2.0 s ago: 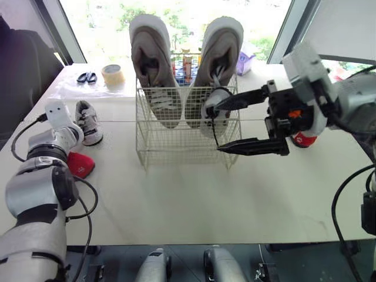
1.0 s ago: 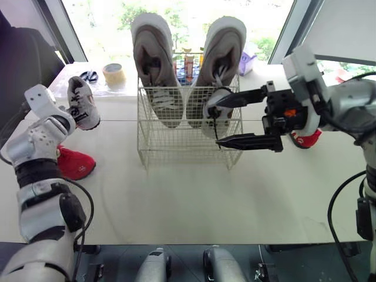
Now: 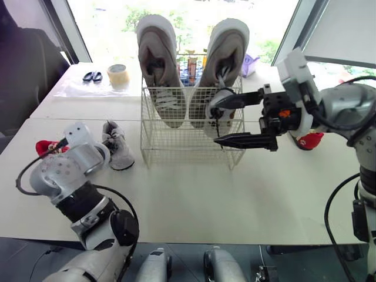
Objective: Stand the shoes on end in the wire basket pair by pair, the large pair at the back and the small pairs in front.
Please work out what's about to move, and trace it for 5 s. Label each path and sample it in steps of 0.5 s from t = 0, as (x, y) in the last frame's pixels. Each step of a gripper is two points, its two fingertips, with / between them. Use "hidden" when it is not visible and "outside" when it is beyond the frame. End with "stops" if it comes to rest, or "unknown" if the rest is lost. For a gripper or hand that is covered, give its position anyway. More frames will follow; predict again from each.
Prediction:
small white sneaker: (118, 146) (118, 146) (113, 147) (107, 93) (121, 53) (181, 72) (179, 86) (175, 101) (175, 113) (175, 115) (164, 118)
small red sneaker: (304, 130) (304, 130) (301, 129) (303, 130) (305, 131) (303, 130) (303, 130) (303, 130) (303, 130) (303, 130) (290, 126)
small red sneaker: (65, 160) (66, 159) (64, 160) (66, 159) (67, 159) (65, 160) (65, 160) (65, 160) (65, 160) (67, 160) (57, 167)
left gripper: (102, 136)/(111, 140) (102, 128)/(112, 136) (101, 134)/(109, 137) (91, 79)/(99, 84) (105, 42)/(112, 47) (169, 68)/(176, 71) (165, 84)/(177, 84) (152, 98)/(175, 94) (147, 98)/(173, 100) (142, 90)/(168, 98) (138, 38)/(166, 48)
right gripper: (214, 105)/(213, 140) (212, 108)/(212, 143) (216, 105)/(213, 140) (223, 91)/(223, 120) (234, 81)/(236, 101) (257, 88)/(254, 100) (259, 98)/(255, 109) (255, 99)/(249, 110) (253, 99)/(246, 109) (309, 117)/(288, 121) (324, 136)/(298, 137)

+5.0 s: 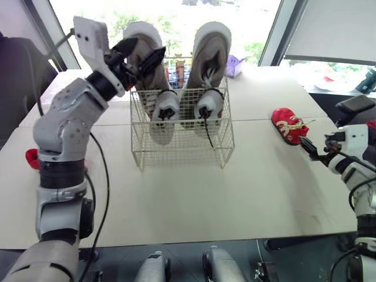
small red sneaker: (290, 126) (290, 126) (289, 126) (314, 84) (270, 39) (215, 50) (195, 72) (184, 88) (179, 46) (176, 9) (197, 42)
left gripper: (138, 38)/(166, 48) (143, 82)/(154, 99) (146, 130)/(154, 155) (140, 119)/(151, 139) (121, 77)/(132, 90) (128, 61)/(136, 70) (136, 69)/(145, 74) (152, 83)/(162, 88) (145, 54)/(153, 55) (154, 18)/(160, 14) (173, 55)/(180, 53)
right gripper: (324, 136)/(298, 137) (313, 129)/(291, 130) (297, 122)/(281, 128) (322, 93)/(311, 99) (288, 49)/(279, 56) (240, 53)/(233, 63) (224, 70)/(218, 83) (215, 79)/(209, 96) (256, 16)/(240, 36) (234, 9)/(247, 0) (233, 0)/(241, 0)

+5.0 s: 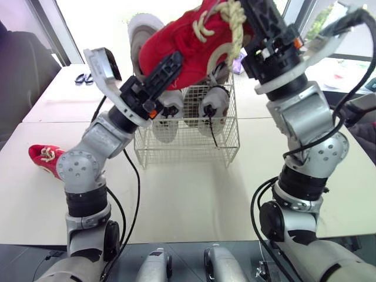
small red sneaker: (197, 42) (206, 50) (230, 102) (222, 129) (219, 130) (219, 130) (220, 131) (222, 131) stops
small red sneaker: (60, 163) (60, 163) (57, 166) (57, 166) (57, 166) (57, 165) (59, 164) (60, 161) (58, 161) (63, 147) (75, 58)
left gripper: (173, 55)/(180, 53) (175, 87)/(192, 88) (153, 142)/(160, 155) (147, 139)/(156, 151) (142, 141)/(150, 152) (122, 135)/(130, 143) outside (47, 150)/(38, 161) (48, 154)/(44, 159) (55, 136)/(52, 143) (48, 32)/(52, 41)
right gripper: (233, 0)/(241, 0) (238, 0)/(227, 0) (219, 66)/(217, 87) (206, 107)/(207, 124) (207, 104)/(210, 135) (217, 95)/(222, 137) (212, 130)/(233, 176) (216, 134)/(235, 177) (213, 126)/(226, 167) (215, 112)/(224, 149) (209, 102)/(216, 128)

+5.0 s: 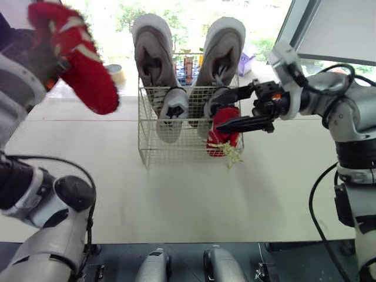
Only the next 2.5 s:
small red sneaker: (75, 58) (132, 107) (150, 107) (162, 127) (174, 136) (184, 137)
left gripper: (48, 32)/(52, 41) (115, 86)/(122, 89) (137, 91)/(143, 94) (142, 116)/(159, 121) (124, 143)/(144, 146) (90, 171)/(108, 170)
right gripper: (209, 102)/(216, 128) (227, 105)/(233, 129) (220, 131)/(223, 156) (224, 139)/(225, 163) (228, 152)/(228, 175) (233, 169)/(233, 190)

